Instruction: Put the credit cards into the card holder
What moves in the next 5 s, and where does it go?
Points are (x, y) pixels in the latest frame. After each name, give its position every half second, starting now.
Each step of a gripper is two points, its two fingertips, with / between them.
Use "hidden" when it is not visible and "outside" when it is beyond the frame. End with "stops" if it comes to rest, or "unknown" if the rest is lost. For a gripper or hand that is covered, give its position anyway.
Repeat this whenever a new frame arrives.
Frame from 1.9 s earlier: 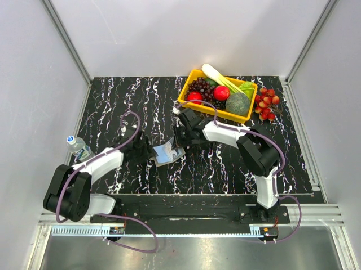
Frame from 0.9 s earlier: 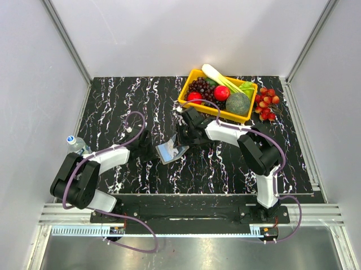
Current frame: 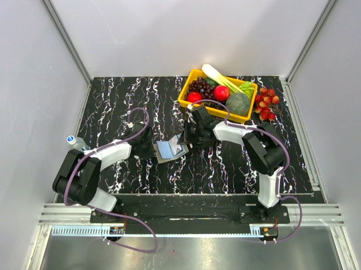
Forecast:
grey card holder: (171, 149) (171, 149) (171, 149) (171, 149) (171, 149) (170, 150) (169, 150) (168, 151) (168, 151) (169, 152) (166, 154)
white patterned credit card: (177, 146) (176, 146) (175, 147) (174, 147) (174, 147) (174, 147) (173, 148) (173, 149) (172, 149) (168, 151) (166, 153)
robot's left gripper: (153, 155)/(154, 155) (154, 154)/(154, 154) (154, 154)/(154, 153) (154, 153)/(154, 153) (154, 154)/(154, 154) (154, 154)/(154, 154) (152, 153)/(152, 153) (152, 153)/(152, 153) (147, 155)/(155, 151) (145, 159)/(155, 153) (138, 165)/(151, 157)
robot's right gripper: (178, 143)/(178, 143) (178, 144)/(178, 144) (176, 146)/(176, 146) (176, 146)/(176, 146) (175, 147)/(175, 147) (175, 147)/(175, 147) (173, 149)/(173, 149) (167, 148)/(167, 148) (169, 148)/(169, 148) (171, 151)/(171, 151) (169, 153)/(169, 153)

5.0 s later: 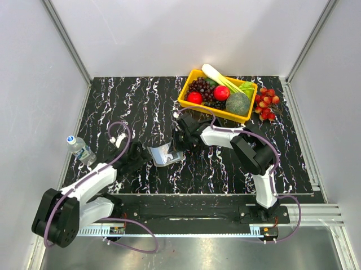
robot's left gripper: (138, 166)/(151, 157) (138, 166)/(151, 156) (151, 164)/(154, 162) (152, 163)/(152, 163) (153, 161)/(153, 161) (153, 161)/(153, 161) (155, 159)/(155, 159) (154, 159)/(161, 154) stops
robot's right gripper: (169, 153)/(169, 153) (169, 153)/(169, 153) (169, 153)/(169, 153) (169, 153)/(169, 153) (169, 152)/(169, 152) (169, 151)/(169, 151) (168, 151)/(168, 151) (166, 153)/(167, 153) (163, 155)/(167, 155) stops

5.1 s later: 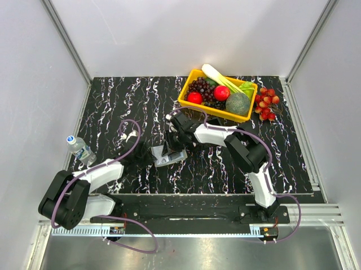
grey card holder: (169, 155) (167, 155) (166, 154) (165, 154) (161, 155) (161, 155) (161, 155) (162, 155) (163, 156) stops
robot's left gripper: (154, 159)/(156, 158) (152, 160)/(152, 160) (151, 159)/(151, 159) (153, 159)/(153, 159) (154, 158)/(154, 158) (154, 158)/(154, 158) (154, 158)/(154, 158) (154, 158)/(154, 158) (152, 162)/(157, 160) (143, 160)/(155, 154) (151, 140)/(158, 137)
robot's right gripper: (163, 155)/(167, 155) (179, 143)/(184, 143) (178, 154)/(183, 155) (173, 155)/(178, 155) (162, 155)/(166, 155) (159, 155)/(163, 155) (160, 151)/(162, 151) (172, 143)/(172, 143) (162, 158)/(162, 158) (163, 160)/(163, 160) (165, 162)/(165, 162)

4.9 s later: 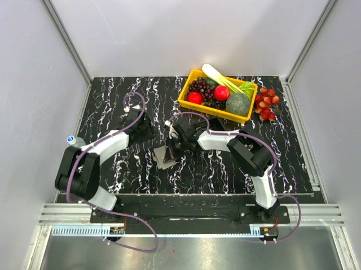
grey card holder: (165, 157) (167, 154) (170, 157) (173, 164) (173, 167) (173, 164) (170, 165) (167, 164) stops
robot's left gripper: (148, 139)/(157, 135) (155, 147)/(162, 144) (159, 147)/(159, 147) (162, 161)/(162, 161) (159, 161)/(159, 161) (164, 157)/(164, 157) (163, 155)/(166, 155) (157, 159)/(168, 156) (149, 156)/(158, 154) stops
robot's right gripper: (165, 162)/(165, 162) (168, 158)/(168, 158) (168, 158)/(170, 158) (178, 159)/(183, 160) (186, 170)/(192, 169) (177, 165)/(182, 163) (174, 167)/(177, 167) (174, 167)/(174, 167) stops

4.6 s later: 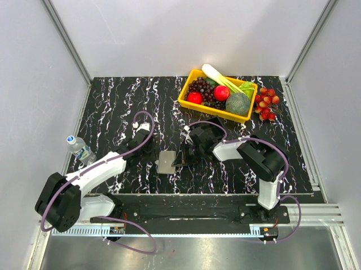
robot's left gripper: (153, 156)/(156, 156) (151, 157)/(157, 157) (154, 156)/(161, 155) (155, 159)/(158, 159) (154, 157)/(158, 157) (155, 157)/(157, 157) (154, 157)/(158, 157) (156, 157)/(156, 157) (160, 156)/(160, 156) (164, 159)/(164, 159) (165, 159)/(165, 159)

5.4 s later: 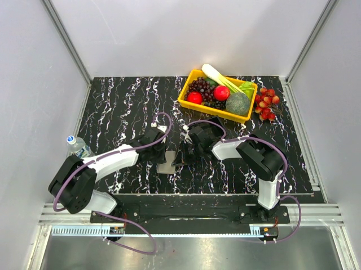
robot's left gripper: (165, 160)/(165, 160) (165, 161)/(165, 161) (165, 160)/(165, 160) (166, 161)/(166, 161) (170, 162)/(170, 162) (169, 161)/(171, 162) (164, 147)/(174, 148) (145, 157)/(155, 154) (147, 159)/(155, 157) (150, 161)/(156, 160) (152, 160)/(157, 159)
robot's right gripper: (173, 164)/(173, 164) (173, 165)/(173, 165) (173, 165)/(173, 165) (173, 165)/(173, 165) (173, 165)/(173, 165) (173, 165)/(174, 165) (174, 160)/(179, 160) (168, 153)/(173, 153) (162, 160)/(165, 161) (161, 160)/(165, 160) (162, 157)/(165, 157)

